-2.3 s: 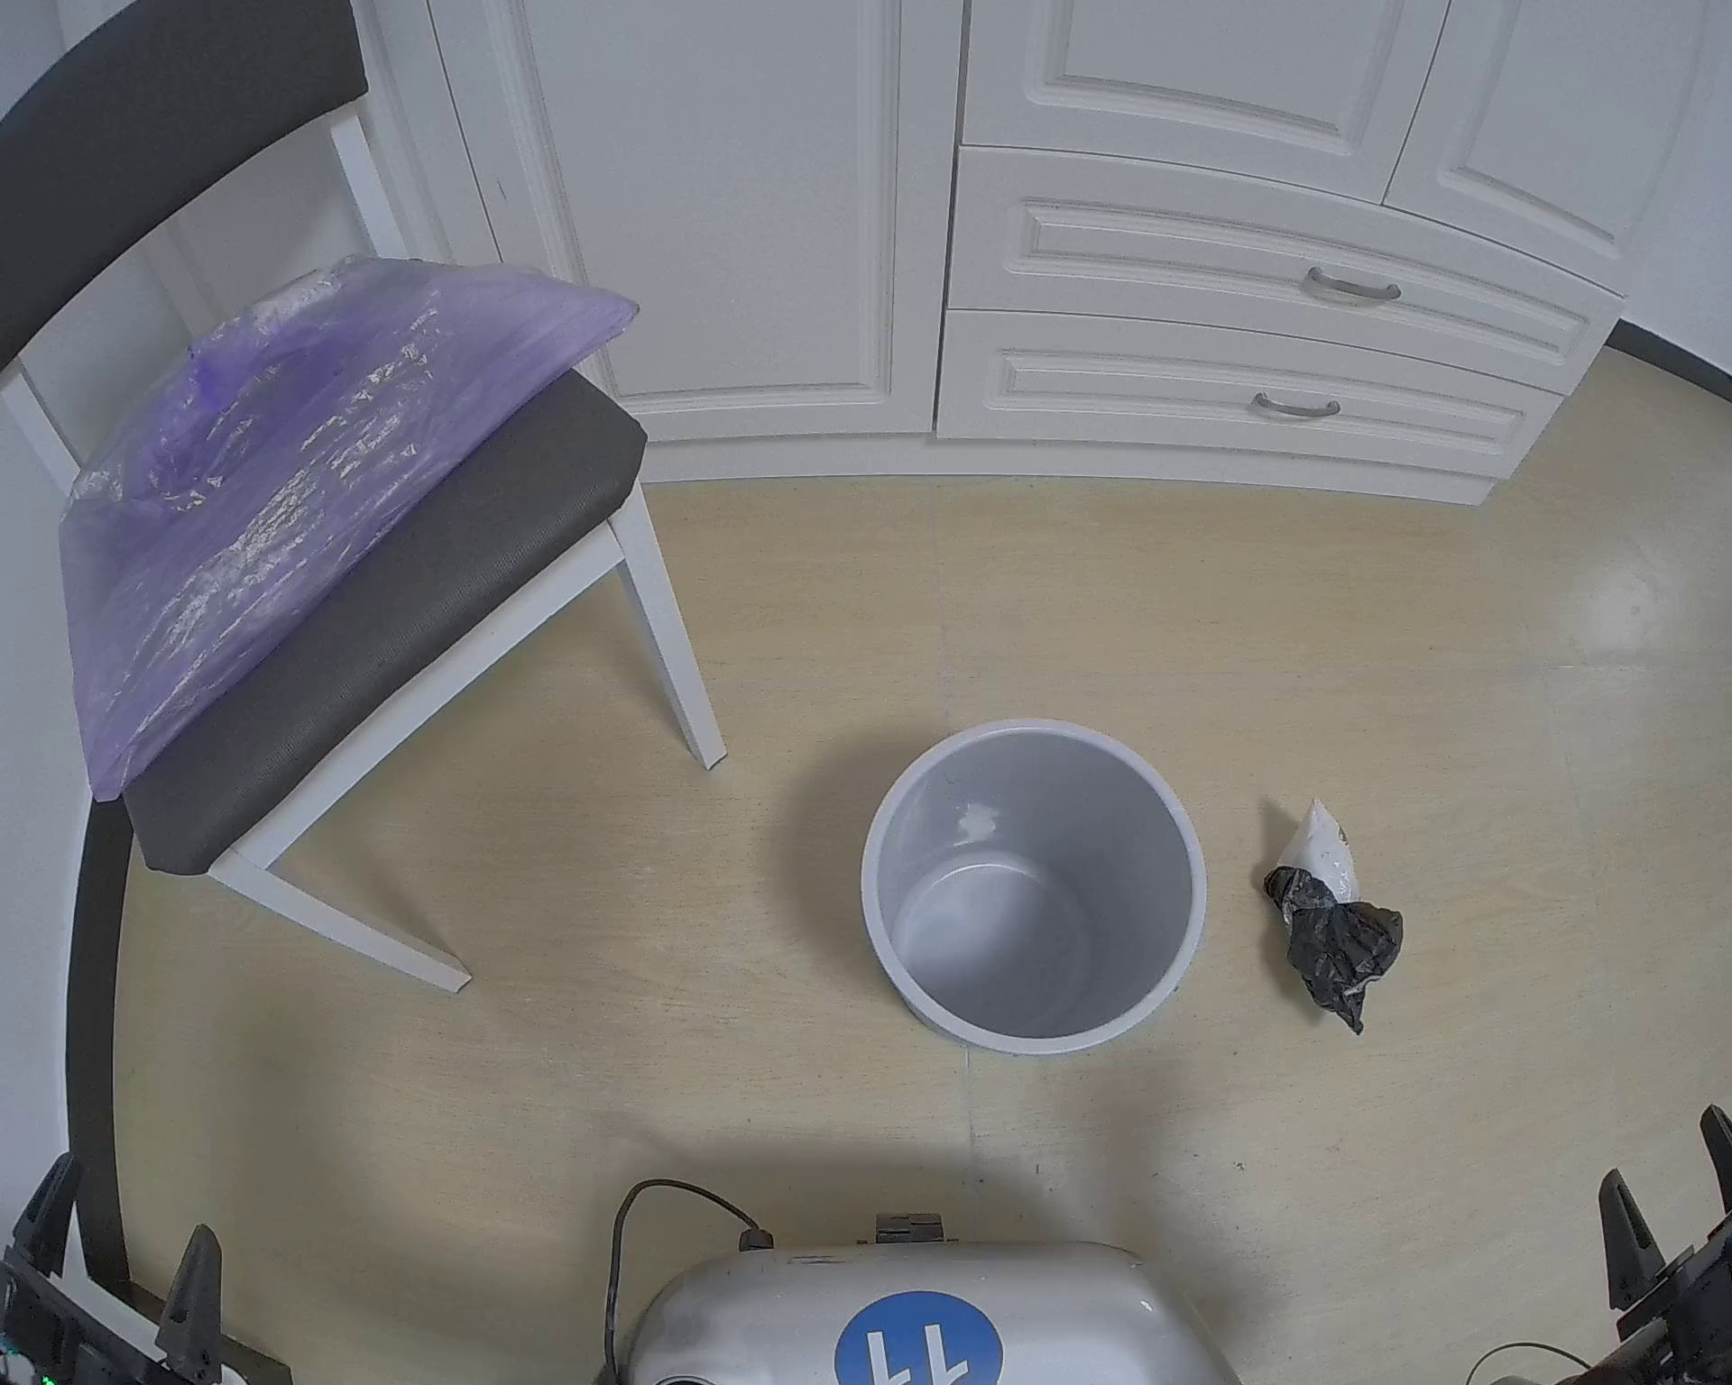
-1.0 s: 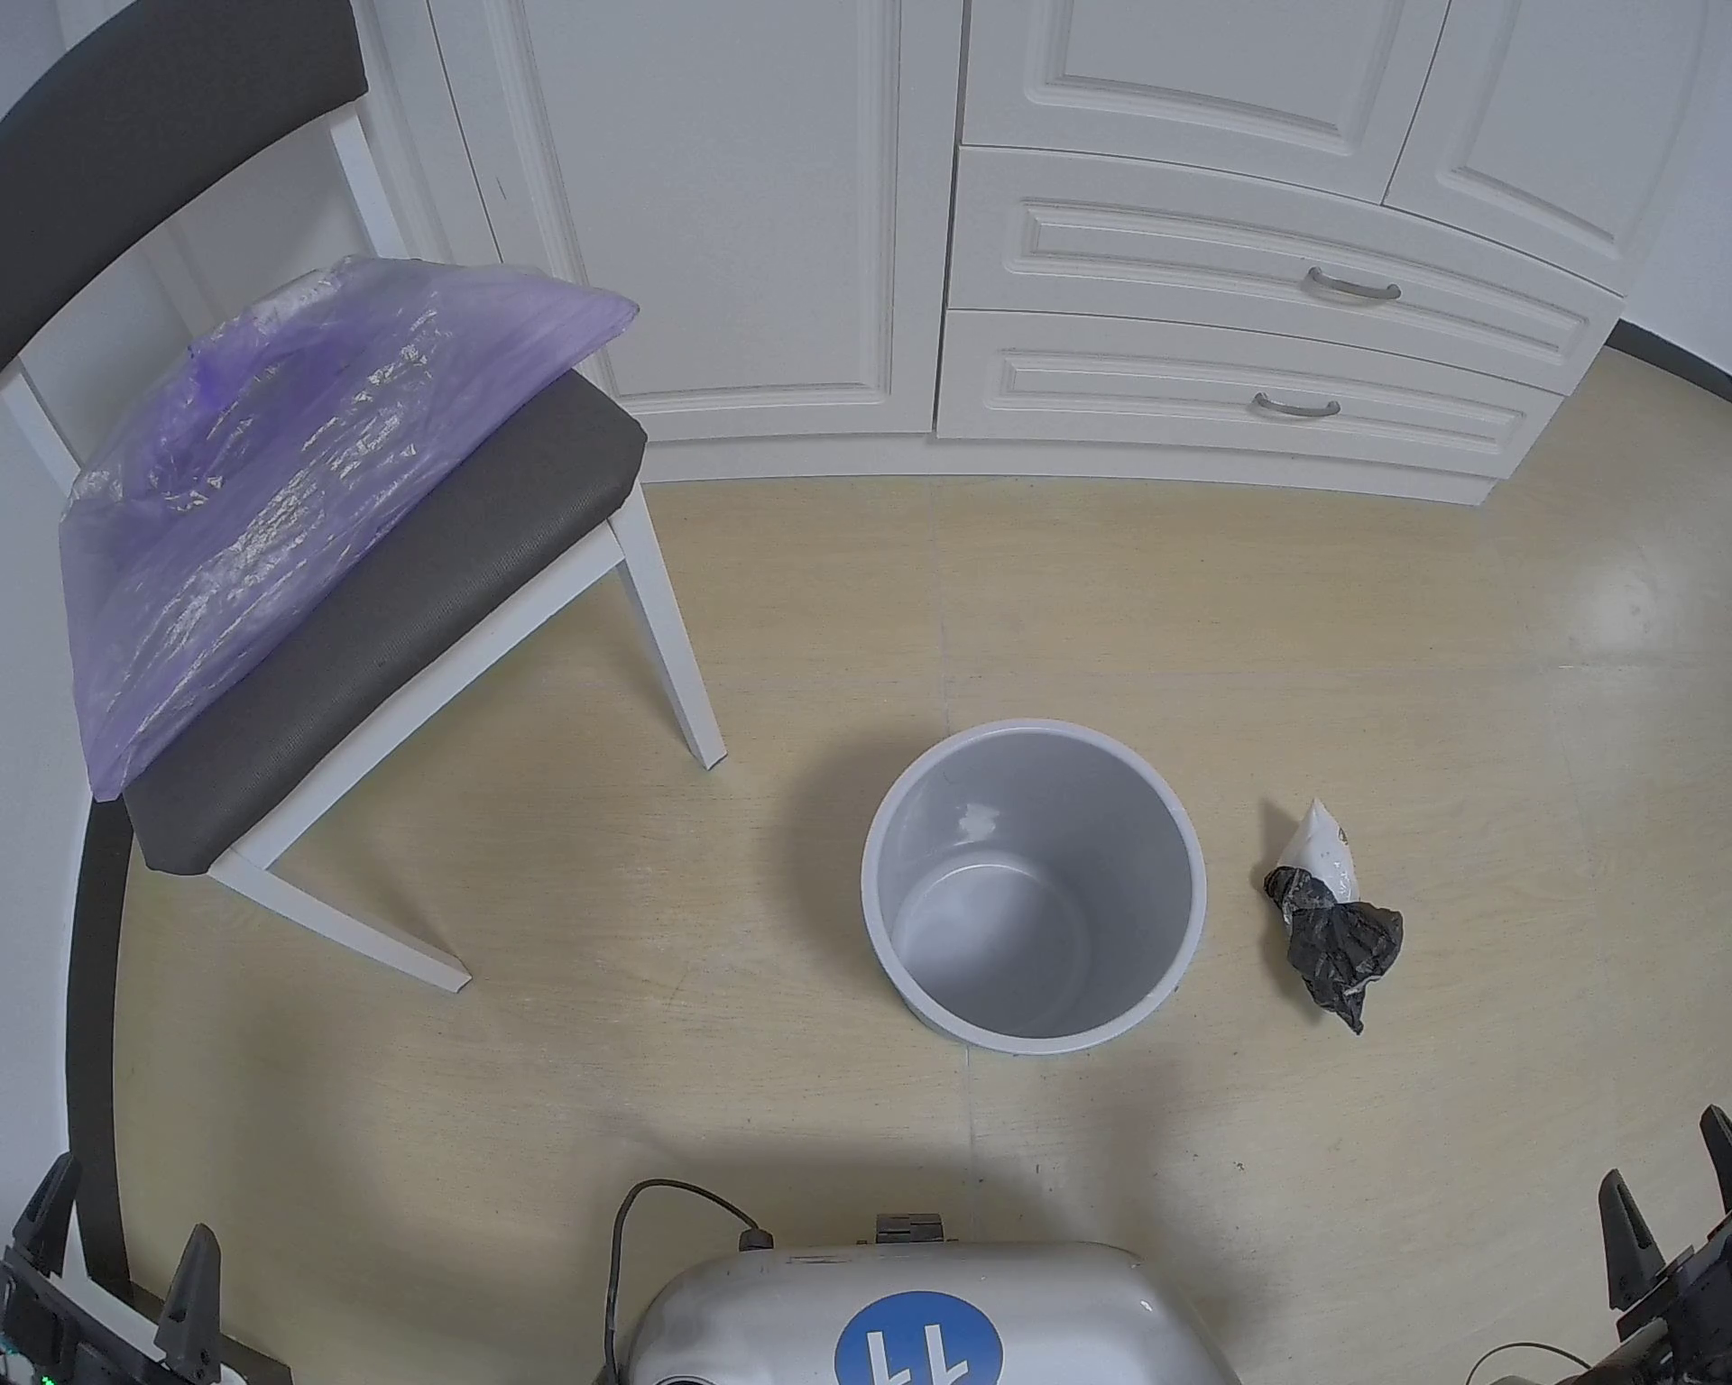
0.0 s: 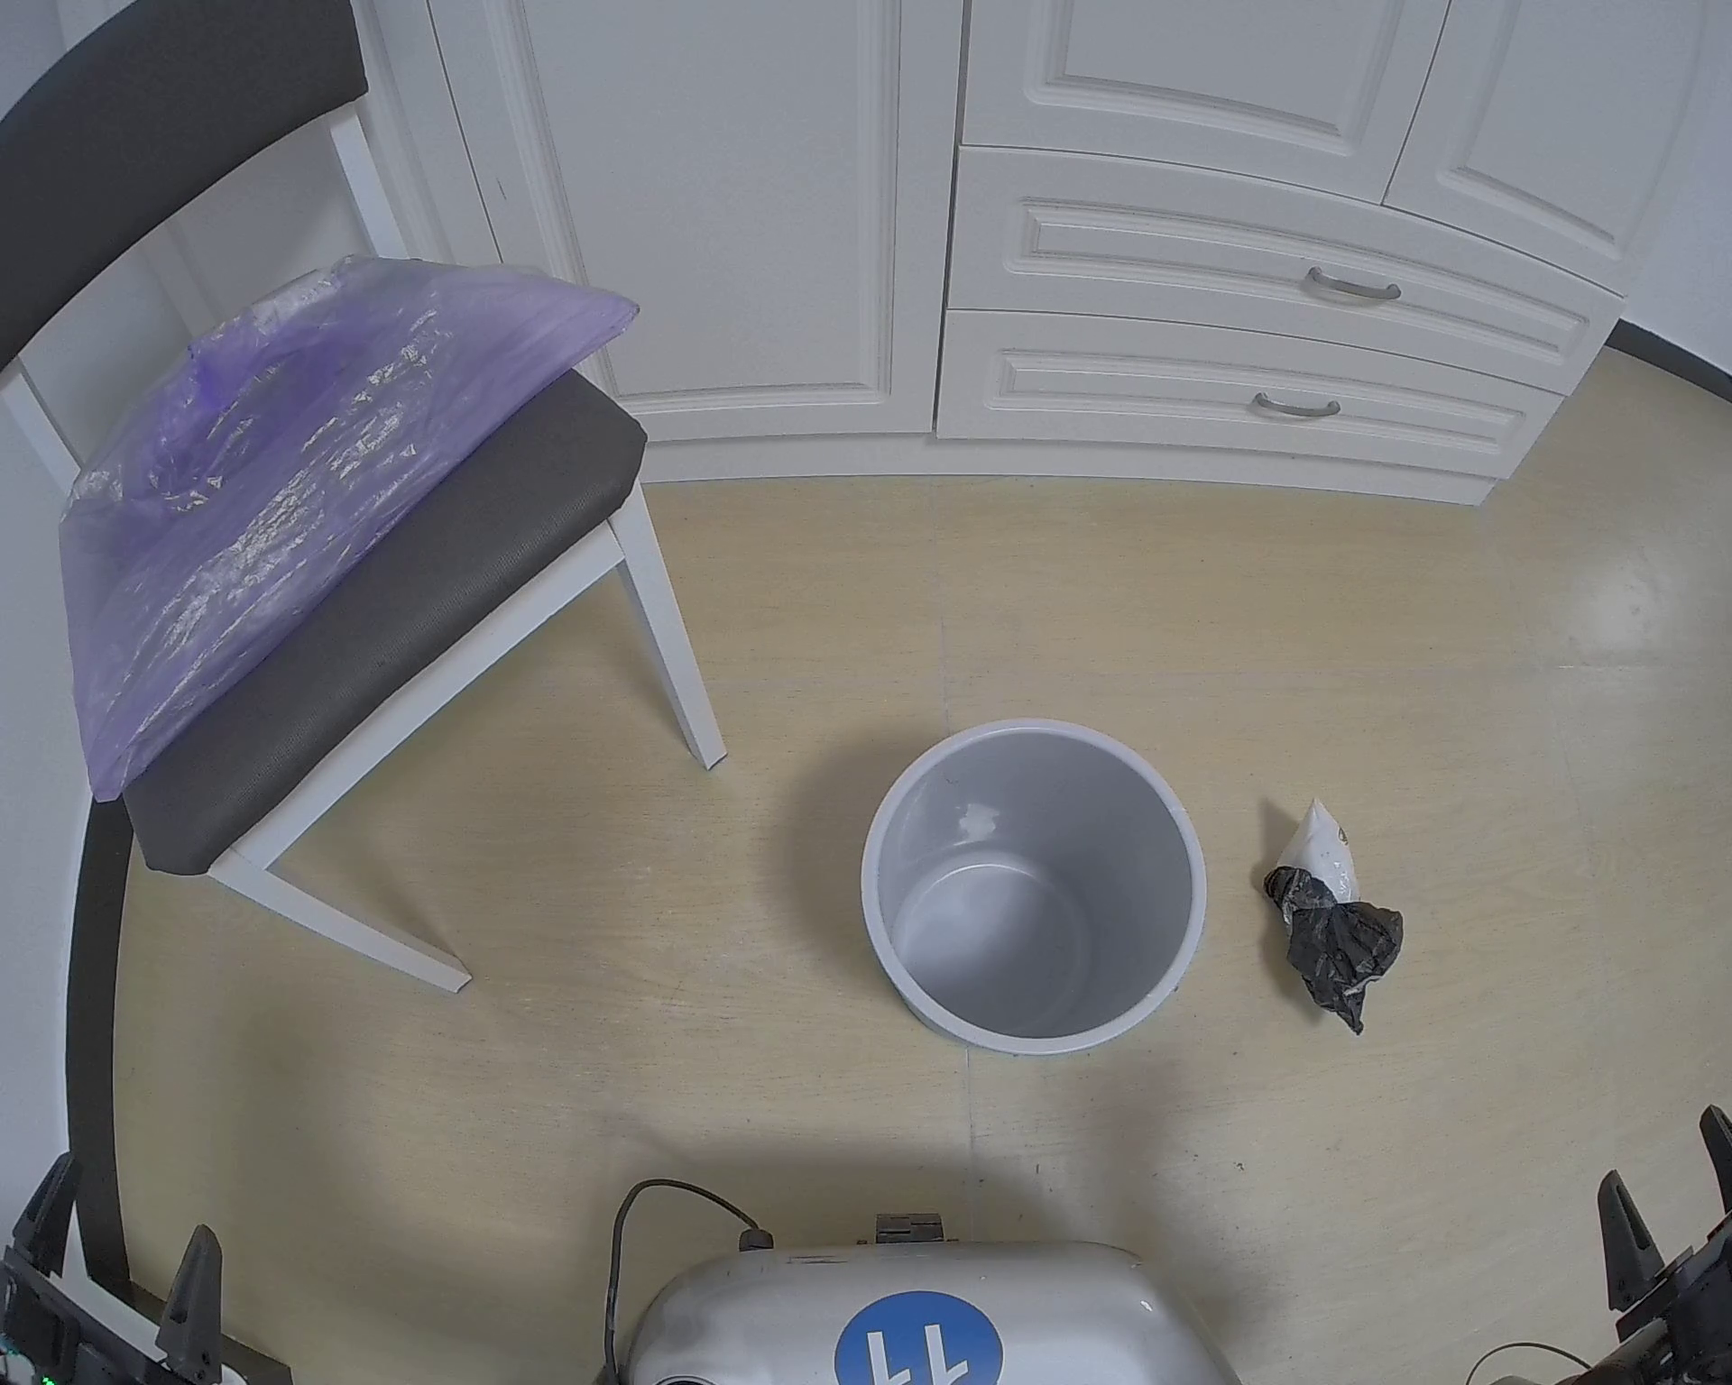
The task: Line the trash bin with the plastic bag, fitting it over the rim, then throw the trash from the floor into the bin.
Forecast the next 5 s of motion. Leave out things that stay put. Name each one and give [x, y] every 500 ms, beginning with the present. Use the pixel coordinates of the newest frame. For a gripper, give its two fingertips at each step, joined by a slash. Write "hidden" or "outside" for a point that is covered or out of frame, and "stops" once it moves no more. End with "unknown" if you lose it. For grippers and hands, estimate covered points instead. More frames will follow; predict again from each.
robot's left gripper: [81, 1166]/[210, 1235] [79, 1162]/[212, 1237] [55, 1140]/[185, 1213] [9, 1056]/[136, 1161] [14, 827]/[136, 866] [10, 813]/[141, 882] [10, 813]/[142, 898] outside/[134, 930] [16, 850]/[151, 947] [14, 797]/[144, 891] [23, 776]/[149, 862]
robot's right gripper: [1611, 1179]/[1706, 1117] [1610, 1180]/[1707, 1115] [1622, 1167]/[1720, 1098] [1689, 1041]/outside [1659, 756]/[1722, 757] [1608, 695]/[1676, 709] [1626, 694]/[1691, 703] [1672, 669]/outside [1665, 683]/[1729, 678] [1643, 696]/[1712, 684] [1630, 698]/[1702, 687]

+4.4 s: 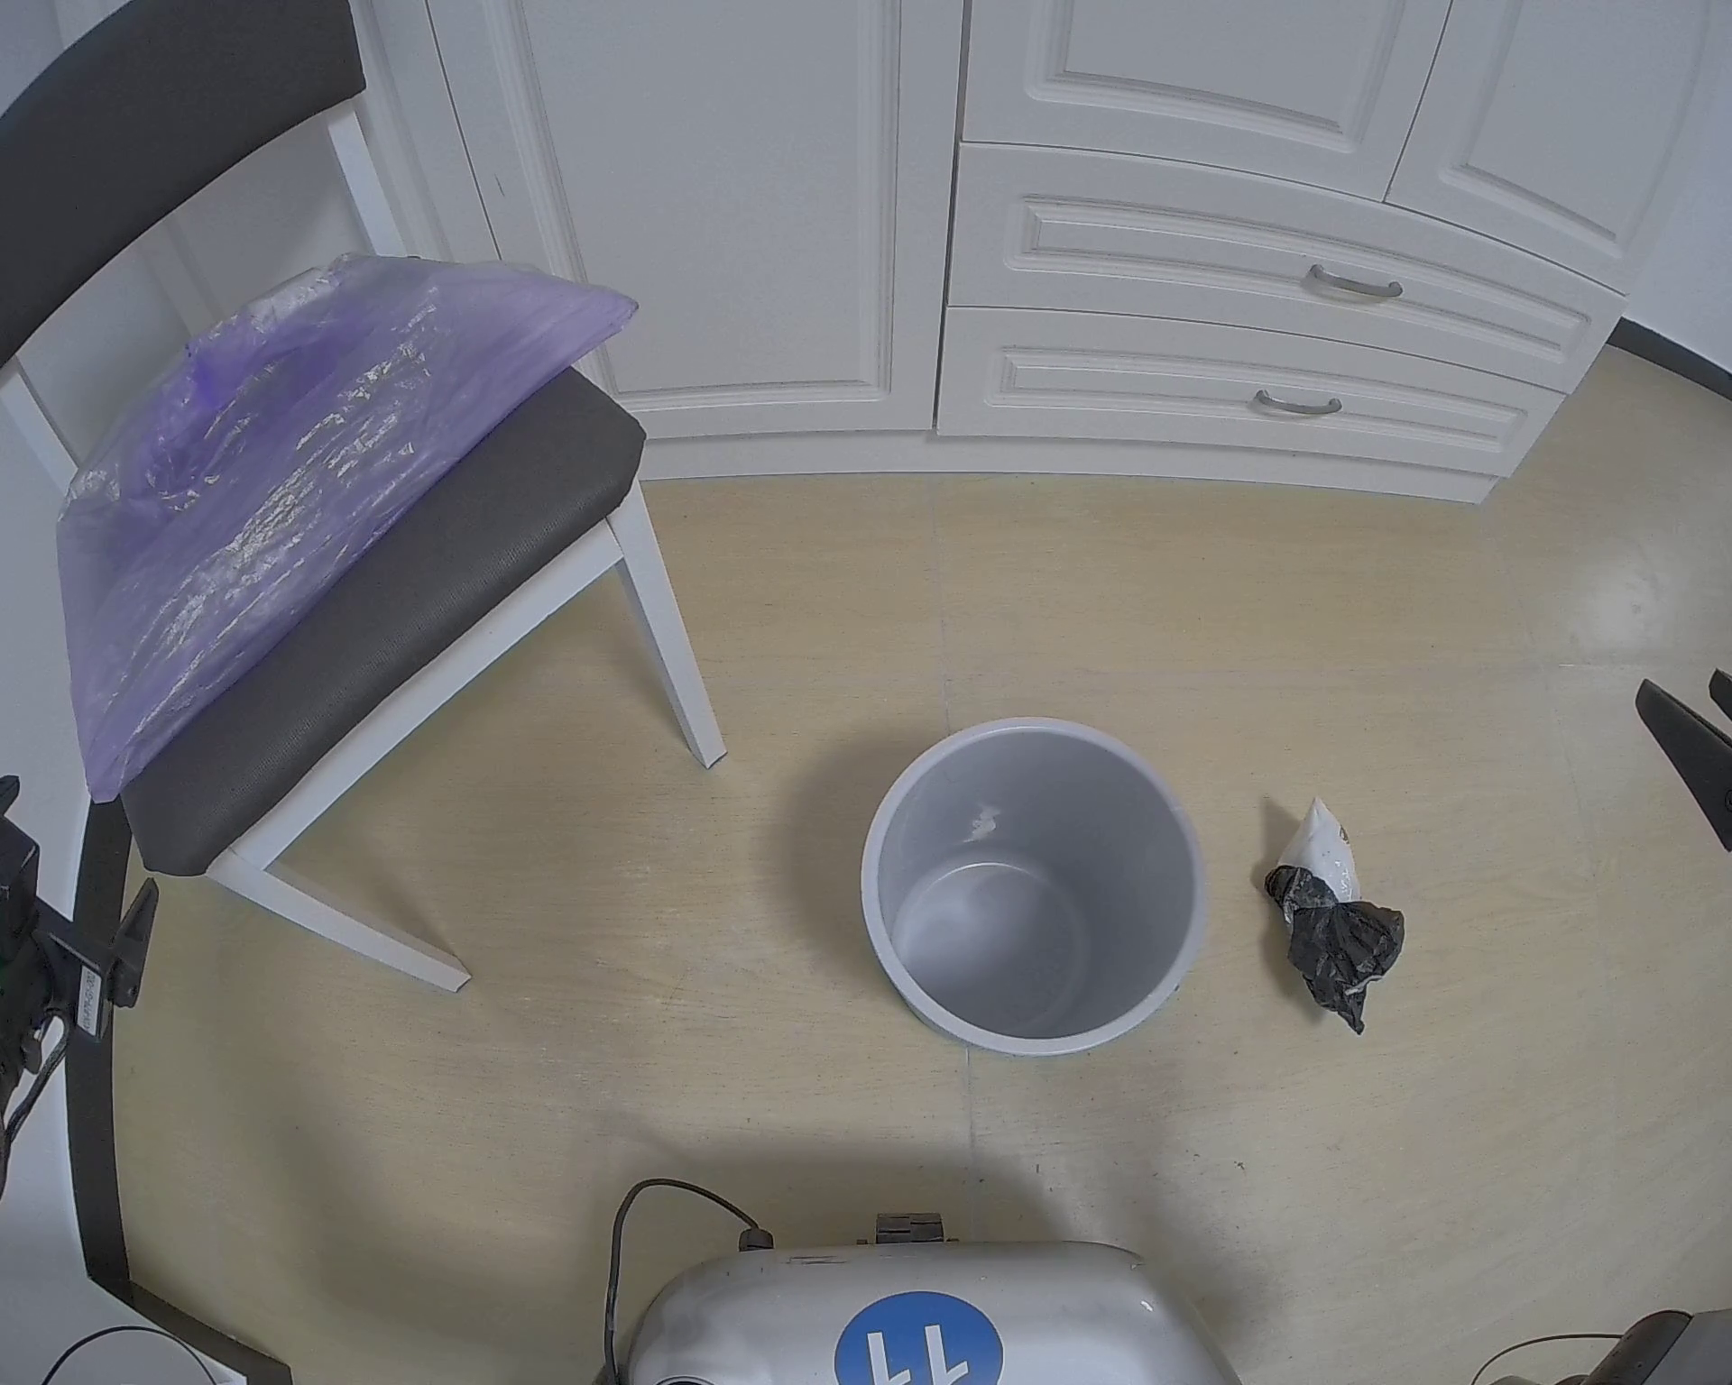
robot's left gripper: [18, 795]/[149, 893] [24, 793]/[151, 883] [4, 743]/[126, 819] outside/[97, 785] outside/[80, 766] outside/[86, 765] [1, 704]/[128, 785] [24, 692]/[147, 769] outside/[107, 710] outside/[96, 722] [1, 651]/[114, 718]

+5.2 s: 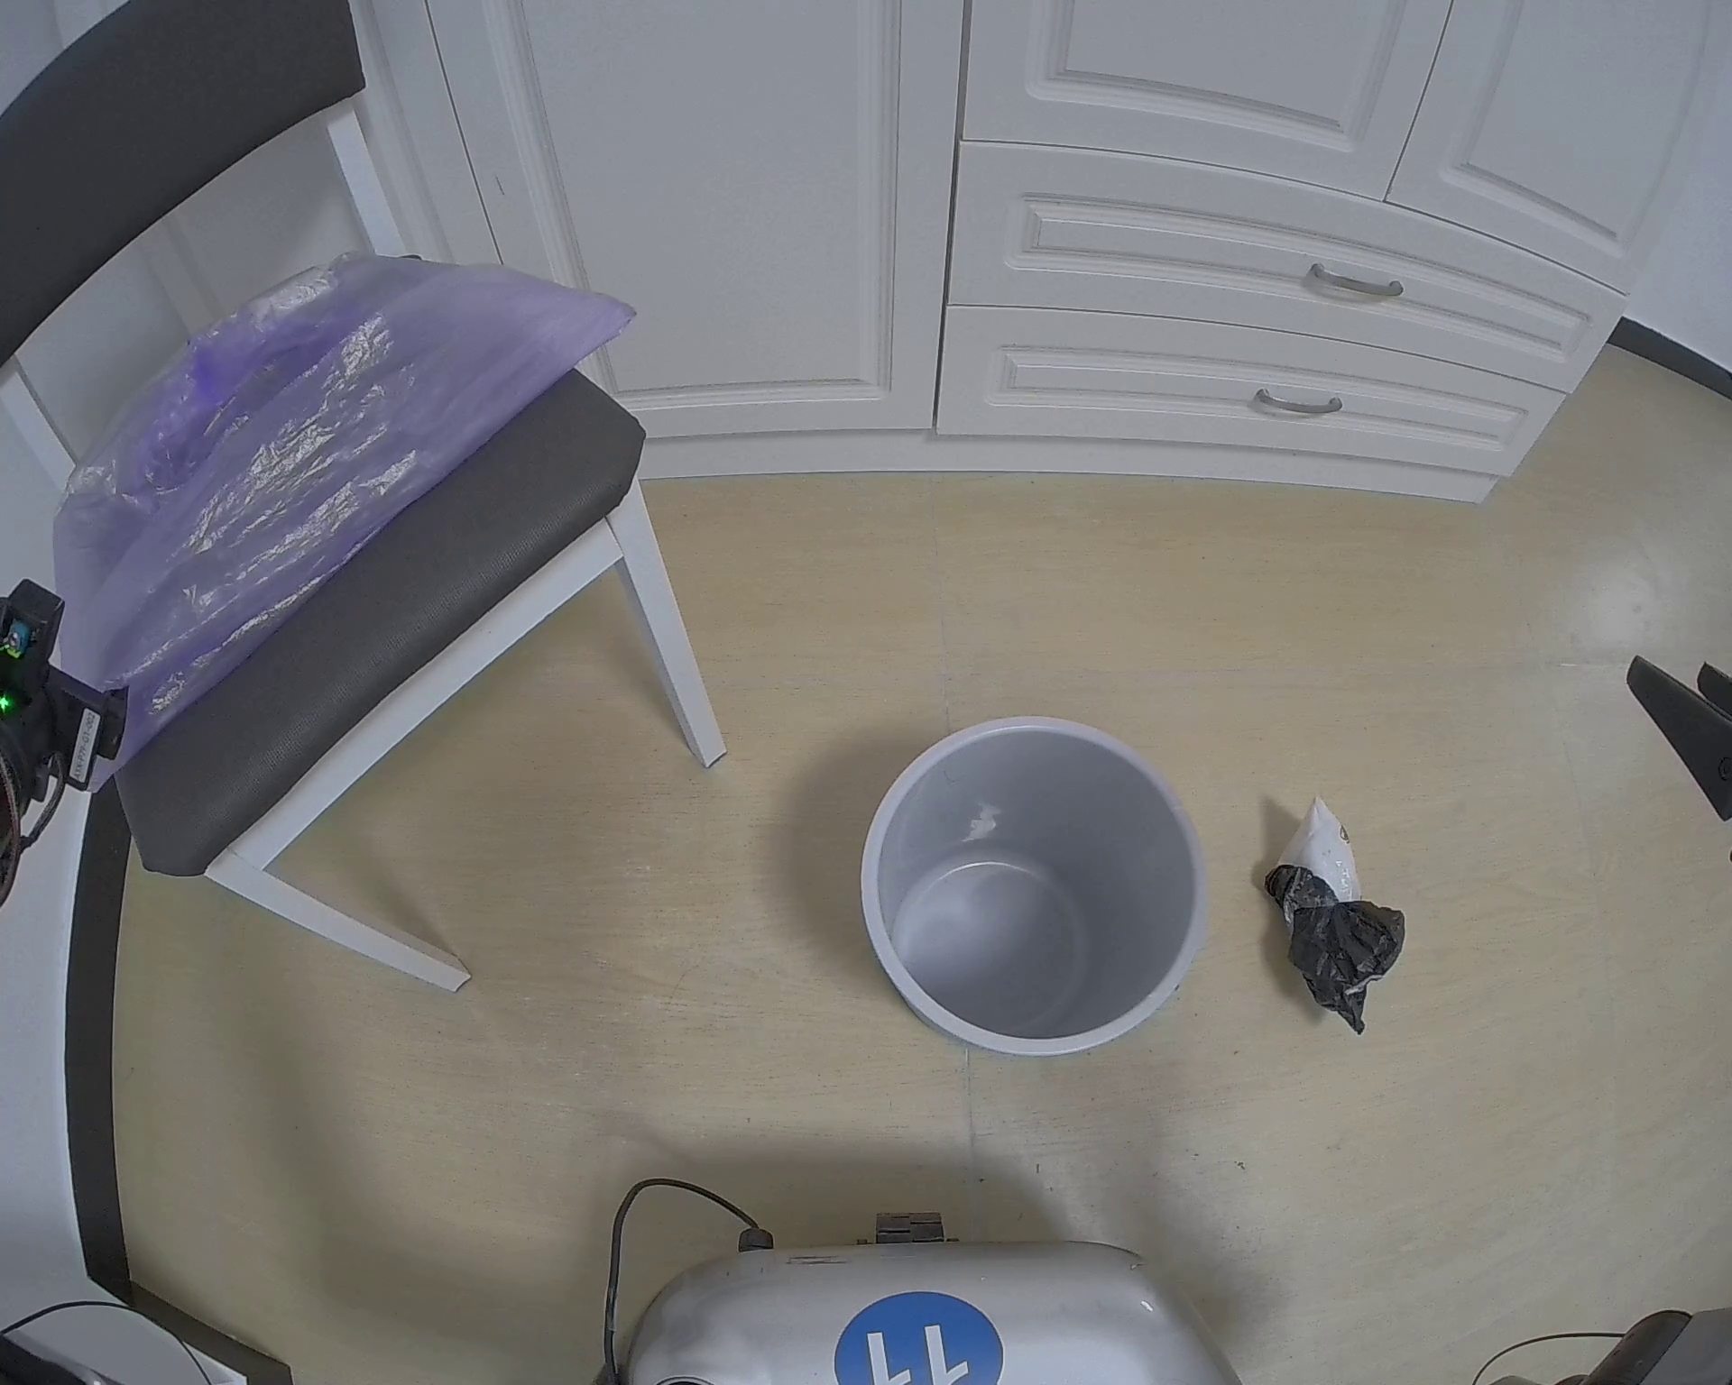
purple plastic bag: [292, 473] [294, 469] [312, 463] [361, 469] [448, 474] [537, 457] [674, 515] [808, 632] [941, 757] [993, 847] [1006, 921]
robot's left gripper: [8, 618]/[119, 681] [50, 605]/[118, 640] [118, 639]/[125, 642] [220, 621]/[228, 624] [375, 571]/[385, 573] [551, 459]/[563, 459] [665, 494]/[679, 495] [735, 531]/[753, 535] [845, 669]/[865, 677] [882, 789]/[902, 804] [891, 892]/[910, 915]
robot's right gripper: [1639, 670]/[1705, 675] [1639, 671]/[1703, 676] [1602, 708]/[1676, 709] [1597, 722]/[1673, 720] [1565, 765]/[1650, 751] [1559, 775]/[1645, 758] [1521, 801]/[1609, 773] [1465, 841]/[1553, 810] [1468, 690]/[1522, 738] [1392, 750]/[1457, 792] [1407, 736]/[1469, 780]

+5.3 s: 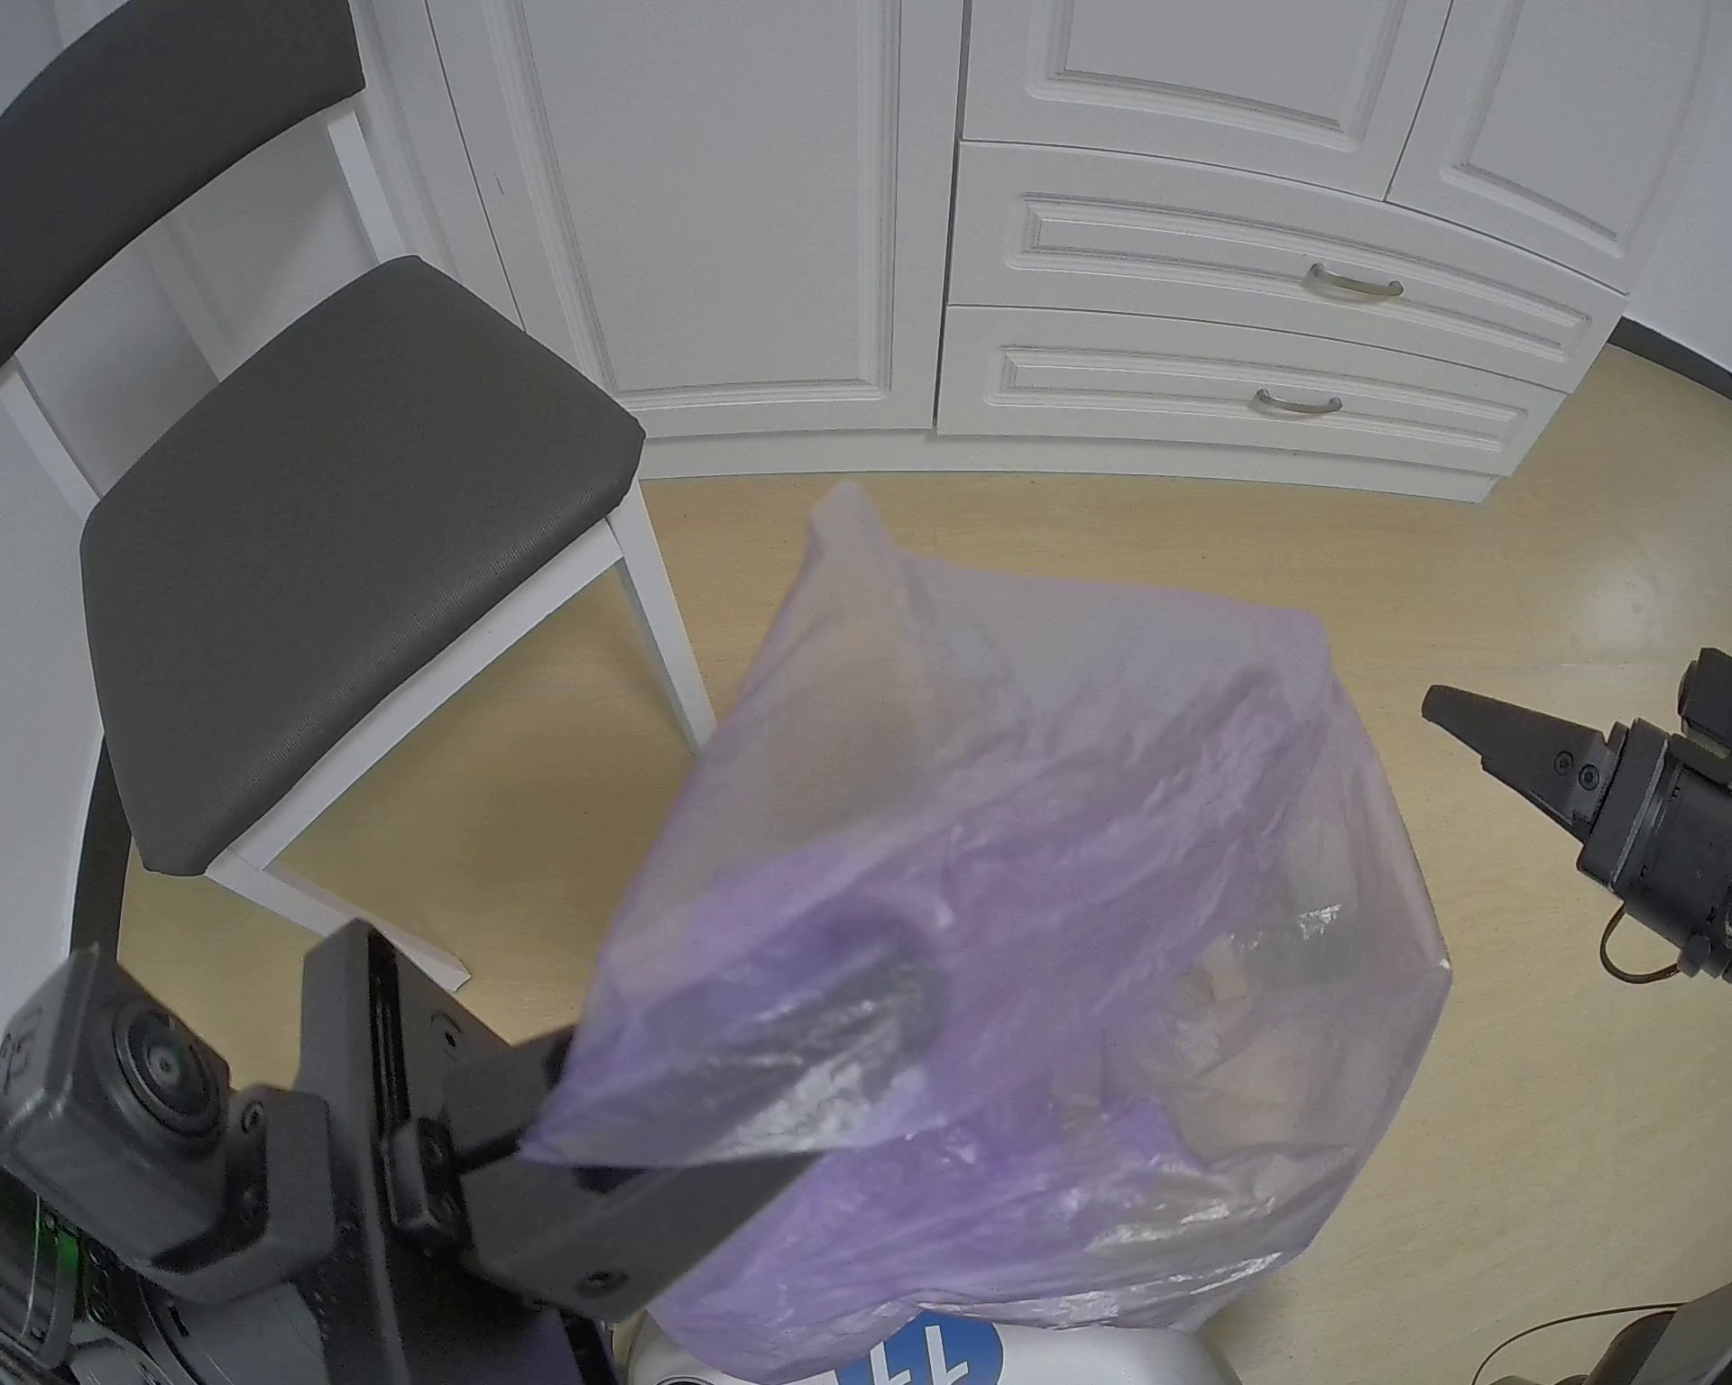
purple plastic bag: [1012, 960] [1011, 1017] [1010, 1073] [1012, 1110] [939, 1120] [919, 1050] [981, 1050] [1042, 1158] [1067, 1212] [1081, 1221] [1088, 1201]
robot's left gripper: [920, 982]/[938, 1007] [924, 1167]/[939, 1196] [931, 1209]/[944, 1240] [956, 1250]/[969, 1280] [873, 1227]/[887, 1264] [836, 1284]/[848, 1324] outside outside outside outside outside
robot's right gripper: [1434, 705]/[1489, 756] [1414, 717]/[1474, 766] [1376, 766]/[1440, 802] [1285, 889]/[1361, 901] [1298, 1065]/[1392, 1018] [1285, 880]/[1357, 898] [1312, 901]/[1365, 912] [1321, 903]/[1372, 912] [1297, 1019]/[1357, 992] [1277, 1073]/[1344, 1033] [1287, 1012]/[1304, 1006]

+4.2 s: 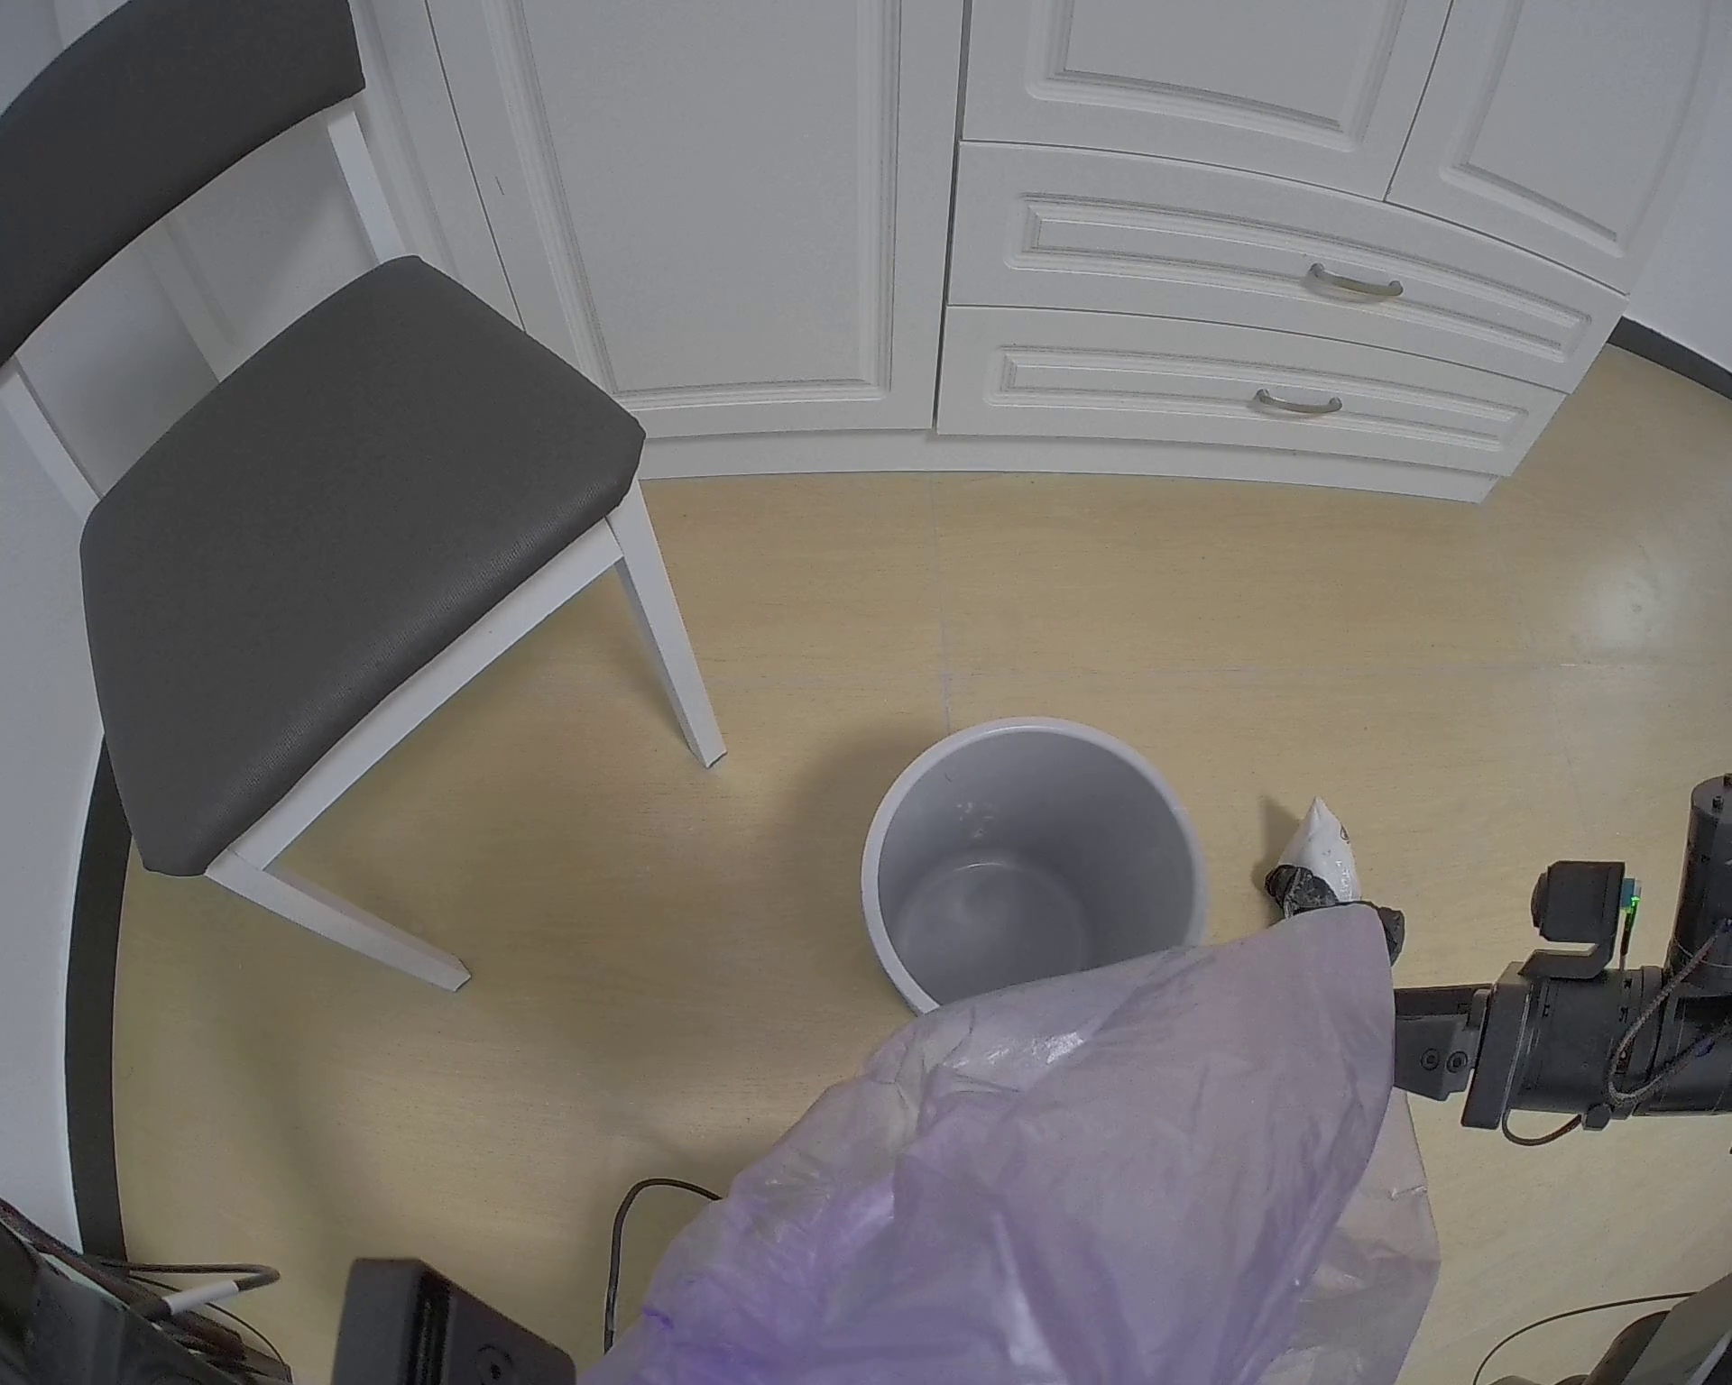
purple plastic bag: [1077, 1233] [1084, 1213] [1091, 1193] [1120, 1142] [1155, 1082] [1191, 1032] [1210, 990] [1192, 946] [1168, 921] [1164, 931] [1166, 938]
robot's left gripper: outside outside outside [948, 1354]/[956, 1378] [956, 1182]/[966, 1199] [943, 1062]/[954, 1073] [931, 968]/[943, 977] [857, 838]/[871, 843] [814, 819]/[829, 823] [805, 825]/[819, 830] [791, 829]/[805, 834]
robot's right gripper: [1292, 1036]/[1353, 1006] [1266, 1073]/[1336, 1037] [1305, 977]/[1308, 976] [1353, 902]/[1356, 902] [1400, 819]/[1404, 819] [1447, 835]/[1450, 836] [1493, 830]/[1496, 829] [1507, 816]/[1511, 815] [1522, 830]/[1526, 828] [1522, 850]/[1527, 848] [1534, 846]/[1539, 844]

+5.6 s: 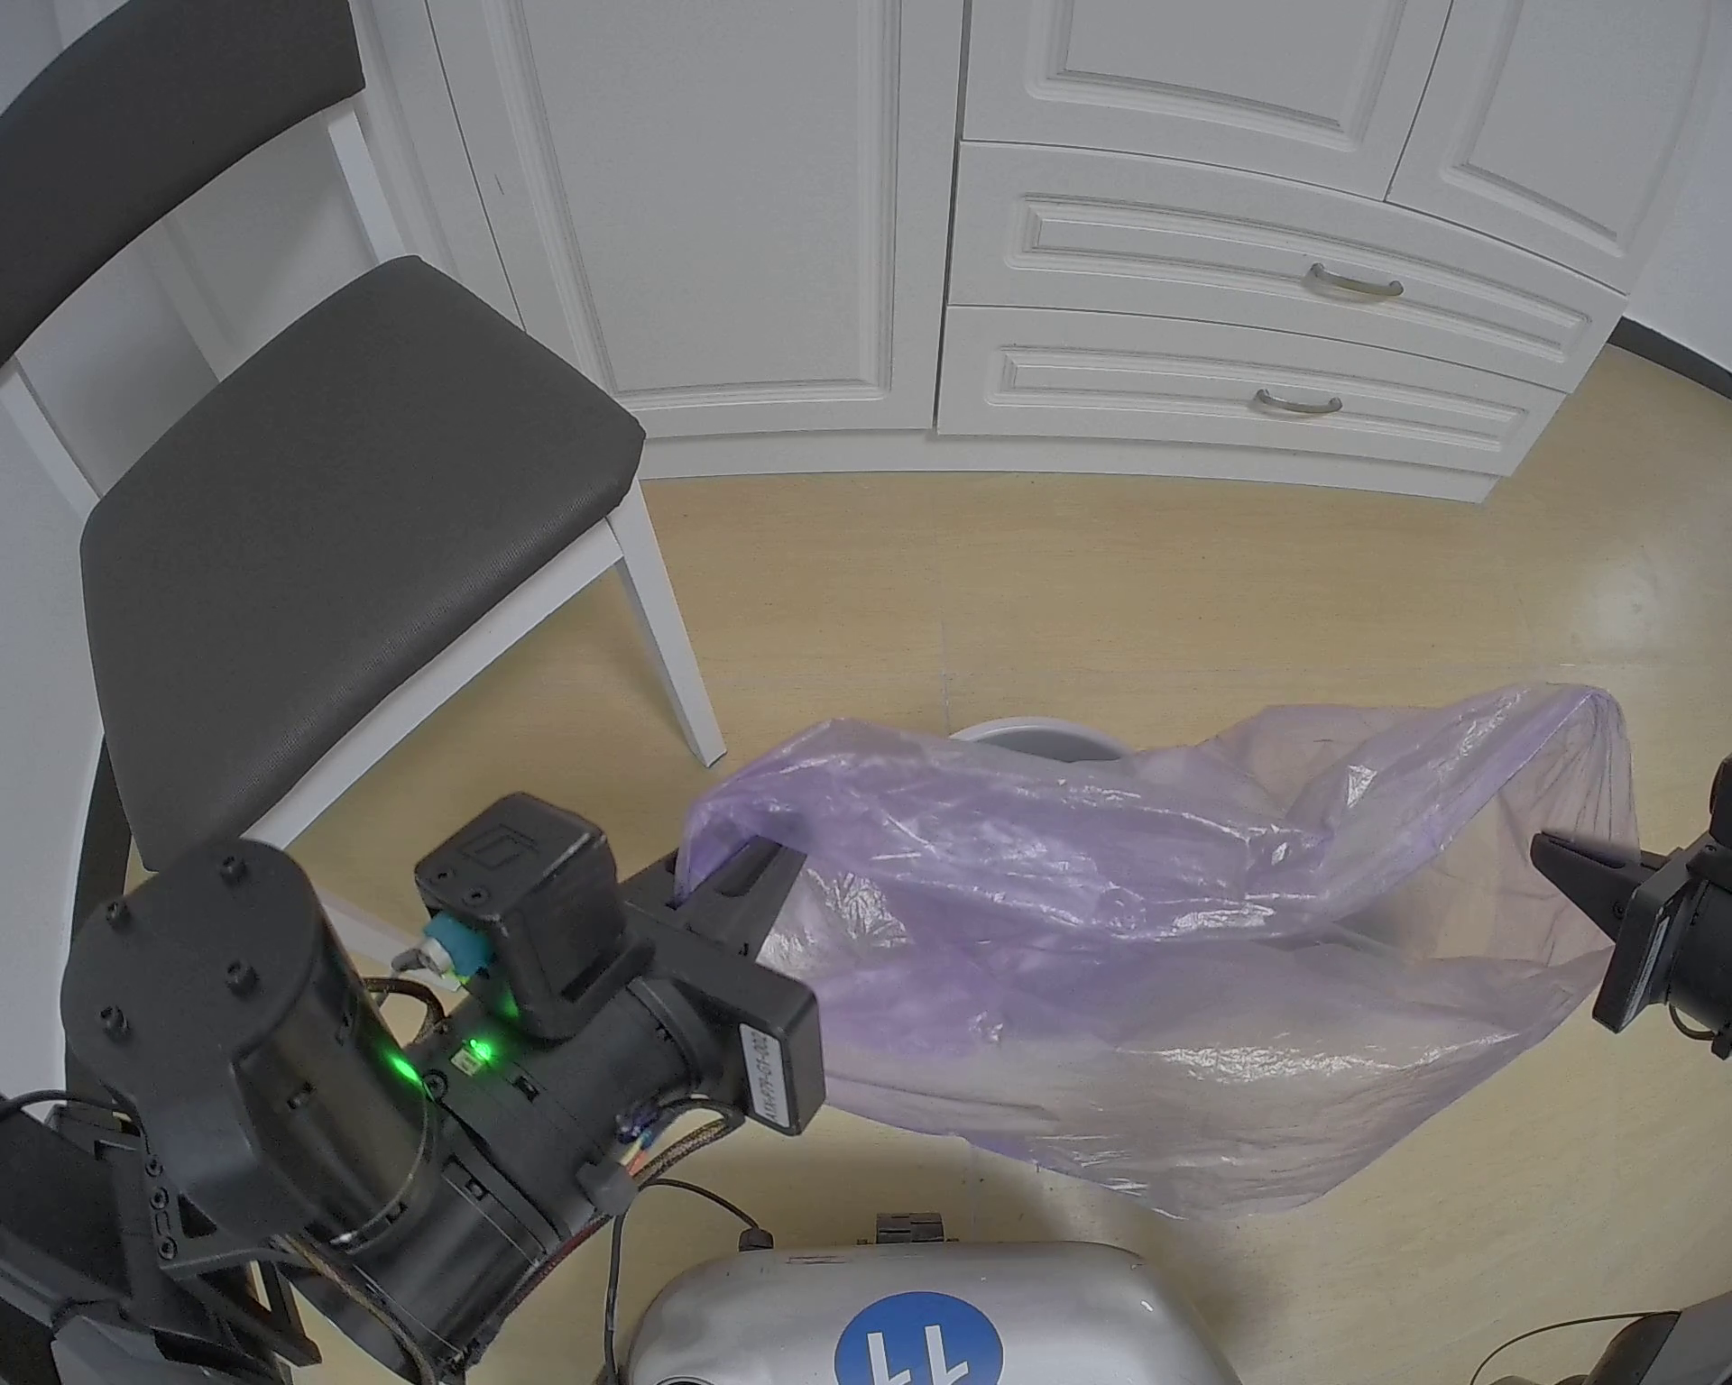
purple plastic bag: [1172, 939] [1145, 931] [1134, 925] [1105, 886] [1121, 863] [1167, 849] [1175, 859] [1158, 883] [1127, 899] [1077, 900] [1047, 901]
robot's left gripper: [793, 824]/[807, 829] [741, 834]/[754, 838] [717, 839]/[730, 843] [672, 773]/[685, 776] [682, 793]/[694, 797] [808, 792]/[819, 799] [1089, 786]/[1101, 794] [1121, 808]/[1133, 814] [1034, 838]/[1044, 841] [987, 828]/[997, 830] [977, 826]/[987, 829]
robot's right gripper: [1539, 848]/[1544, 845] [1539, 850]/[1545, 846] [1536, 864]/[1541, 861] [1577, 847]/[1583, 844] [1594, 874]/[1600, 870] [1577, 789]/[1583, 784] [1404, 778]/[1410, 773] [1336, 919]/[1341, 914] [1208, 887]/[1213, 886] [1120, 935]/[1126, 935] [1010, 886]/[1015, 888]

